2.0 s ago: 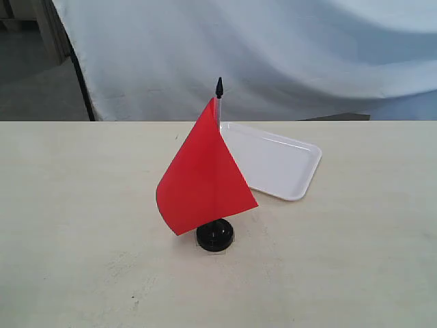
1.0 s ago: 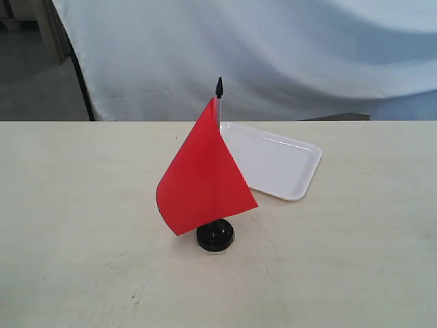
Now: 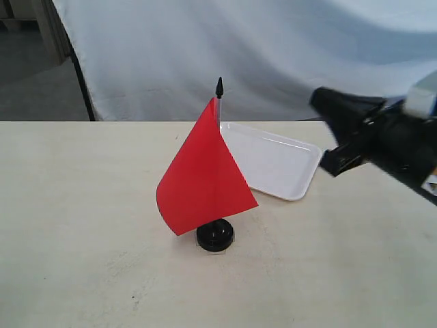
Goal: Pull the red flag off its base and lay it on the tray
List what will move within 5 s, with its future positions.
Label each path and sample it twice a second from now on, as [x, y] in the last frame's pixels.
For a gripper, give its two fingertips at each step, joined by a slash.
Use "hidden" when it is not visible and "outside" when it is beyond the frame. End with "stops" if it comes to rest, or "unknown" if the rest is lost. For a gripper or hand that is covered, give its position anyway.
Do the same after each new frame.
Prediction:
red flag on a pole: [206, 169] [205, 169] [204, 169] [202, 169] [199, 170] [199, 171] [199, 165] [201, 150] [214, 111] [254, 99] [264, 115]
robot's right gripper: [304, 103]/[304, 103] [248, 200]/[248, 200] [244, 212]/[251, 198] [235, 215]/[245, 198] [209, 211]/[220, 191] [199, 208]/[211, 187] [197, 210]/[209, 188] [202, 198]/[202, 196] [230, 140]/[232, 139] [329, 110]/[330, 108] [307, 134]/[307, 133]

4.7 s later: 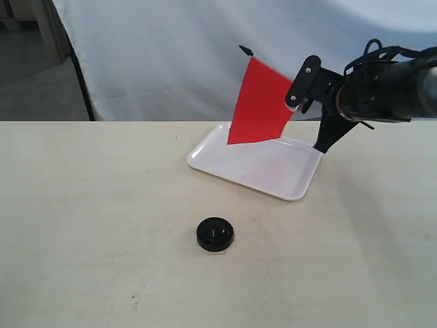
red flag on a pole: [272, 99] [259, 125] [246, 152] [249, 163] stops
robot's right gripper: [332, 110]/[333, 108] [299, 152]/[300, 150] [293, 158]/[294, 154] [291, 170]/[299, 145] [291, 155]/[301, 136] [334, 135]/[334, 135] outside outside outside outside outside

